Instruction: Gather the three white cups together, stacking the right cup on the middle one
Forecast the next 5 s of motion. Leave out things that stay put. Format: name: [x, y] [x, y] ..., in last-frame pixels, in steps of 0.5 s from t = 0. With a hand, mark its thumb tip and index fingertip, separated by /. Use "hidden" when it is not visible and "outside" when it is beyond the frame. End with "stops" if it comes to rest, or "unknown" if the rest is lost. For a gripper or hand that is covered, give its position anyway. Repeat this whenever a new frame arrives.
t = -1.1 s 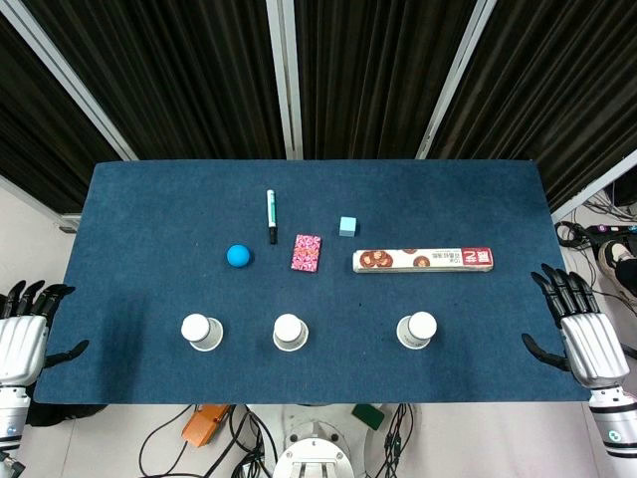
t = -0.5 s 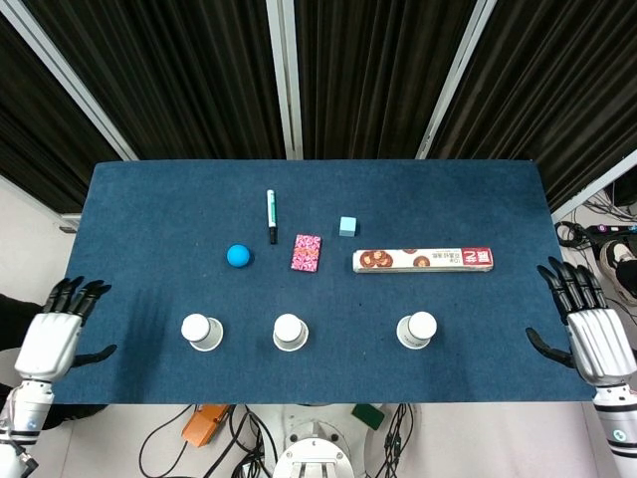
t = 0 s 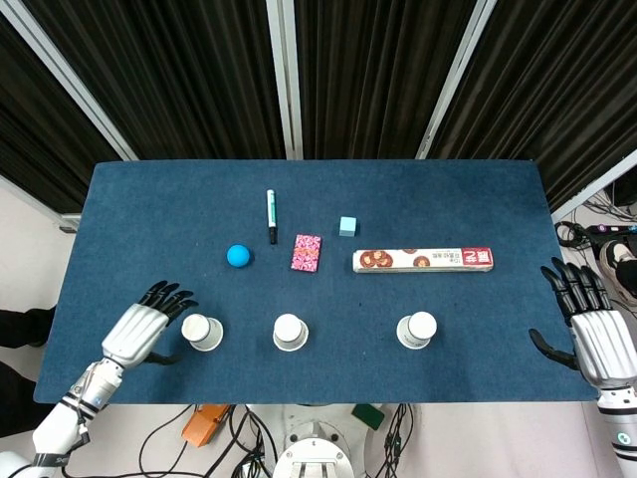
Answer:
white paper cup: [202, 332] [202, 332] [211, 330] [236, 328] [265, 333] stops
white paper cup: [416, 330] [416, 330] [416, 330] [416, 330] [416, 330] [416, 330] [416, 330] [416, 330] [416, 330] [402, 323] [318, 325]
left robot hand: [180, 358]/[198, 304] [186, 354]/[201, 308] [197, 345]/[209, 307] [221, 341]/[235, 305] [250, 344]/[268, 308] [248, 342]/[268, 302] [226, 339]/[244, 289] [191, 328]/[200, 275] [175, 328]/[179, 274] [161, 328]/[164, 274] [146, 331]/[147, 277]
right robot hand: [530, 331]/[541, 267] [528, 329]/[538, 266] [527, 329]/[537, 267] [530, 331]/[541, 269] [535, 334]/[547, 271] [526, 335]/[535, 272] [488, 343]/[479, 284] [444, 350]/[420, 301] [428, 342]/[407, 306] [415, 335]/[397, 304] [334, 335]/[307, 305]

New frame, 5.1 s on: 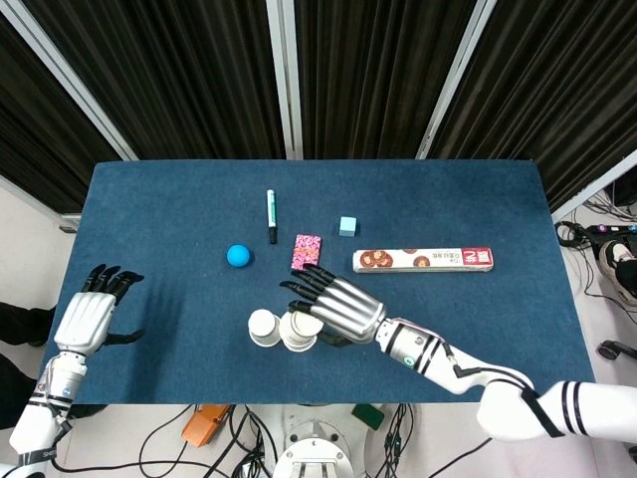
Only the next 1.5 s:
white paper cup: [301, 326] [277, 324] stops
right robot hand: [317, 335]/[289, 305] [288, 332]/[257, 306] [287, 330]/[257, 304] [289, 326]/[251, 296]

